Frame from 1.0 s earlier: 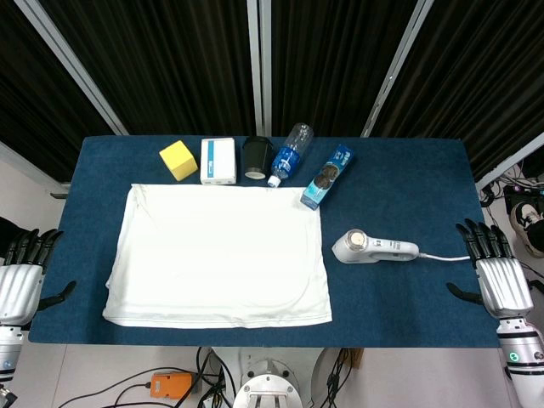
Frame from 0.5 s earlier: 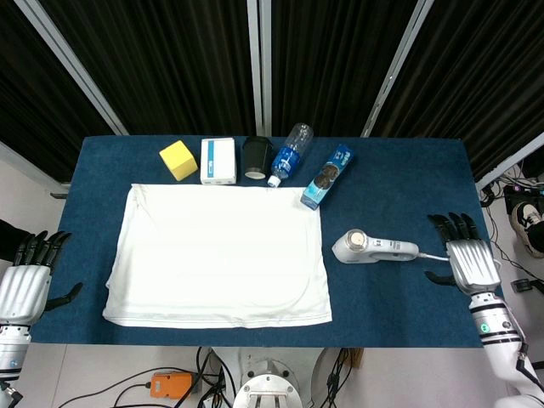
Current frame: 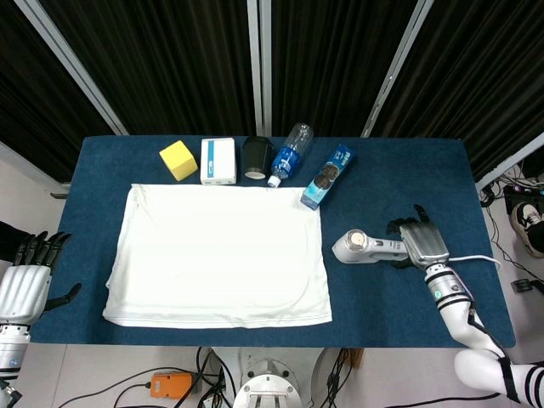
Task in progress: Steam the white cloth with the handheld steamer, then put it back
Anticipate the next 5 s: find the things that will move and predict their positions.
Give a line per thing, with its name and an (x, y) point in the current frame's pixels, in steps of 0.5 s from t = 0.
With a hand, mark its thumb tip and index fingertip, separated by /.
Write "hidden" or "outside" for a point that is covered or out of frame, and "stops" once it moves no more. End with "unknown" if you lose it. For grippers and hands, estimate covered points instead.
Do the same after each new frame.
white handheld steamer: (372, 248) (372, 248) (372, 248) (373, 250) (375, 251) (369, 248) (352, 237) (333, 230) (301, 248) (276, 263) (273, 292)
left hand: (81, 284)/(71, 234) (81, 284)/(72, 234) (80, 284)/(71, 234) (79, 285)/(71, 235) (81, 284)/(73, 235) (83, 283)/(74, 234) (125, 271)/(130, 232) (176, 267)/(190, 244) (180, 273)/(193, 253) (183, 274)/(196, 254) (185, 274)/(198, 254)
right hand: (392, 263)/(387, 232) (386, 260)/(387, 237) (382, 263)/(383, 240) (382, 268)/(385, 243) (380, 268)/(387, 245) (372, 265)/(378, 243) (358, 252)/(361, 231) (339, 244)/(343, 221) (307, 260)/(308, 237) (286, 274)/(281, 251) (287, 301)/(279, 278)

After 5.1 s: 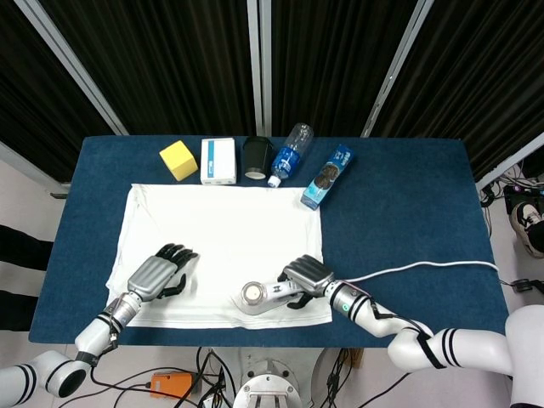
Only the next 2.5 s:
white handheld steamer: (273, 296) (286, 252) (293, 265) (315, 286) (353, 267) (378, 252)
left hand: (185, 275)/(198, 254) (185, 274)/(198, 254) (185, 273)/(198, 253) (182, 270)/(195, 249) (162, 263)/(174, 240) (135, 259)/(144, 235)
right hand: (287, 305)/(279, 282) (294, 266)/(292, 243) (302, 279)/(298, 256) (325, 299)/(320, 277) (361, 282)/(360, 260) (382, 269)/(387, 247)

